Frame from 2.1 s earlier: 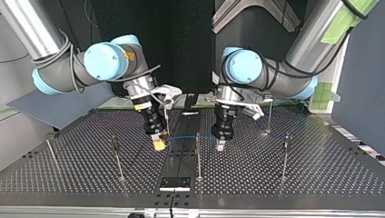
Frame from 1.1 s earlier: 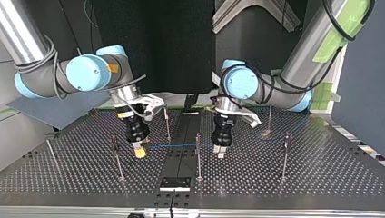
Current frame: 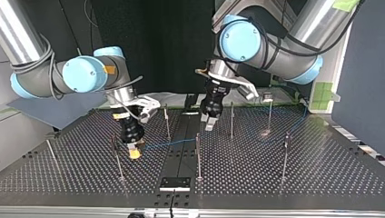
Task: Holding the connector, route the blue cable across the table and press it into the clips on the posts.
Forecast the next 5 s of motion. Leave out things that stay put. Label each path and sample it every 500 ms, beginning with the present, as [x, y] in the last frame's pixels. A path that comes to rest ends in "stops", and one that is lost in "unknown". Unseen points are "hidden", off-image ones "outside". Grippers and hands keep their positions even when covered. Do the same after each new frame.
blue cable with connector: [240, 126] [238, 126] [238, 126] [237, 126] [237, 126] [237, 126] [237, 126] [238, 126] [238, 125] [238, 121] [236, 119]
robot's left gripper: [207, 125] [188, 120] [172, 119] [175, 130] [179, 139] [177, 145] [177, 158] [176, 153] [185, 136] [190, 122] [192, 112]
robot's right gripper: [139, 149] [134, 151] [133, 150] [132, 151] [132, 151] [132, 151] [133, 151] [134, 150] [138, 147] [147, 134] [149, 119]

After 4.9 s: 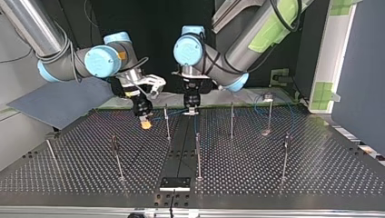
blue cable with connector: [236, 119] [234, 117] [233, 116] [232, 115] [231, 116] [227, 117] [224, 119] [221, 120] stops
robot's left gripper: [192, 114] [188, 108] [184, 105] [184, 106] [183, 108] [182, 109] [183, 120] [181, 127] [180, 125] [180, 117] [174, 106]
robot's right gripper: [149, 122] [149, 112] [146, 103] [148, 100] [143, 104] [135, 108] [126, 111] [121, 115] [118, 116] stops

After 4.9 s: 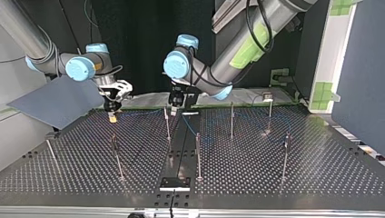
robot's left gripper: [174, 111] [163, 94] [154, 99] [150, 103] [147, 102] [143, 108] [147, 114] [148, 115] [147, 120] stops
robot's right gripper: [117, 116] [110, 120] [108, 120] [108, 120] [107, 120] [107, 120] [108, 120] [108, 120] [108, 120] [109, 120] [101, 127]

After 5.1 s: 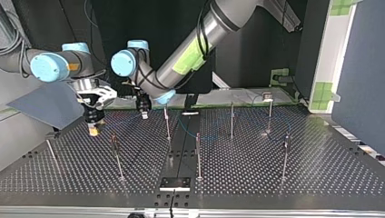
blue cable with connector: [211, 121] [206, 122] [203, 123] stops
robot's left gripper: [145, 117] [141, 119] [133, 133] [136, 142] [135, 147] [139, 153] [136, 146] [137, 136] [136, 121] [128, 104] [136, 108]
robot's right gripper: [99, 129] [89, 135] [83, 139] [80, 142] [80, 143] [78, 144] [77, 144] [78, 144] [78, 144] [78, 143] [81, 143]

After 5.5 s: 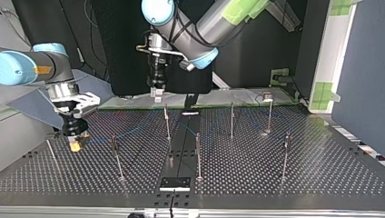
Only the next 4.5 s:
robot's left gripper: [156, 99] [172, 82] [180, 72] [189, 62] [198, 54] [207, 44] stops

